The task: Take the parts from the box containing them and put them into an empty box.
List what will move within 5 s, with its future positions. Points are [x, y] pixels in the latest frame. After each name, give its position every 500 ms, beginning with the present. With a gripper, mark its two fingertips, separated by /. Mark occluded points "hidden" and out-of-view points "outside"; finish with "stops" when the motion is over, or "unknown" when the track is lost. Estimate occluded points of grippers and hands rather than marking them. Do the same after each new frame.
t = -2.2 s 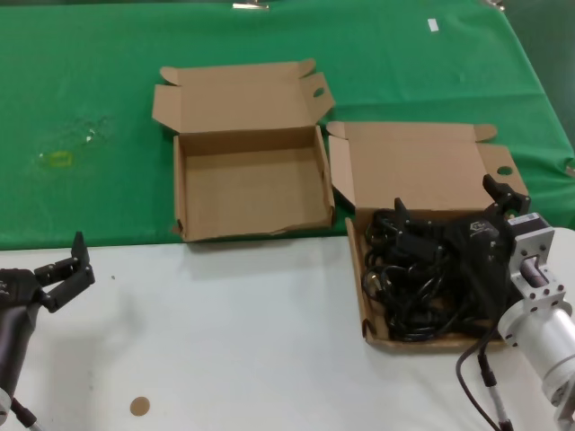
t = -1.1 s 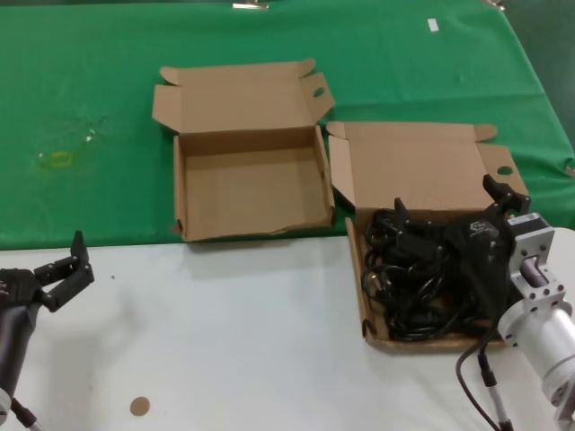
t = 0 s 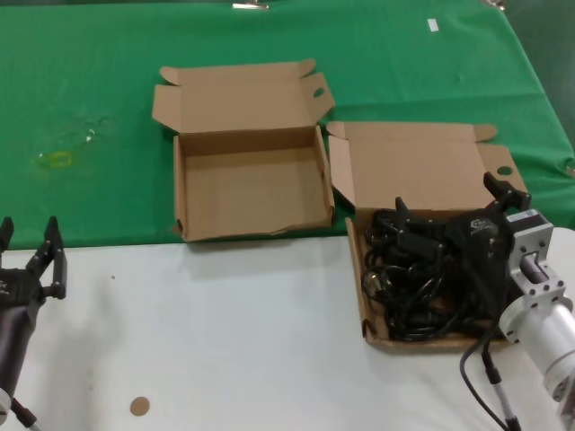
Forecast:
bundled black power cord: [429, 273] [429, 273] [429, 273] [429, 273] [429, 273] [429, 273] [429, 273] [430, 273] [432, 270] [419, 240] [350, 193]
robot's left gripper: [11, 227]/[56, 224] [24, 224]/[44, 223] [31, 223]/[38, 223] stops
robot's right gripper: [403, 203]/[487, 179] [414, 187]/[496, 148] [430, 197]/[490, 127] [447, 240]/[469, 150] [487, 285]/[469, 193] [490, 311]/[462, 226] [466, 310]/[442, 241] [455, 298]/[440, 257] [454, 283]/[447, 266] [447, 250]/[443, 239] [372, 189]/[369, 178]

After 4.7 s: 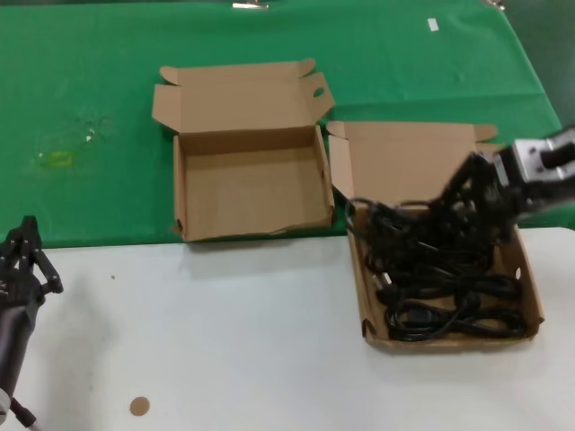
bundled black power cord: [411, 225] [309, 171] [252, 160] [248, 158] [246, 174] [245, 191] stops
robot's left gripper: [31, 223]/[38, 223] [31, 223]/[38, 223] [31, 223]/[38, 223] [31, 223]/[38, 223] [31, 223]/[38, 223] [31, 223]/[38, 223] [28, 223]/[41, 223] [14, 226]/[53, 224] outside/[69, 228] outside/[79, 233] outside/[81, 234]
robot's right gripper: [429, 227]/[425, 216] [329, 179]/[326, 167] [263, 165]/[261, 154] [263, 164]/[260, 154] [265, 162]/[261, 146] [267, 165]/[259, 124] [255, 182]/[252, 115] [245, 195]/[265, 118] [263, 197]/[308, 129] [309, 198]/[374, 148] [376, 203]/[457, 174]

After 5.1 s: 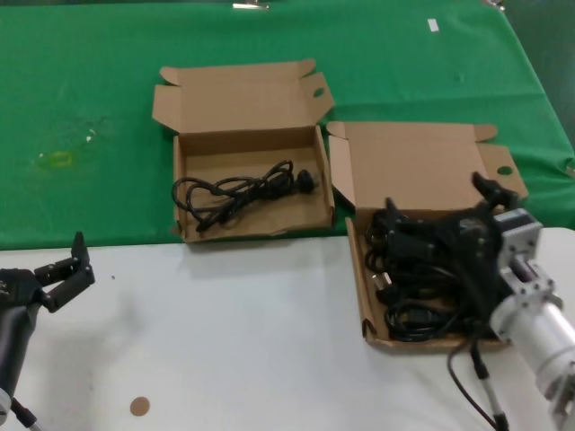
robot's right gripper: [390, 204]/[472, 179] [401, 205]/[486, 183] stops

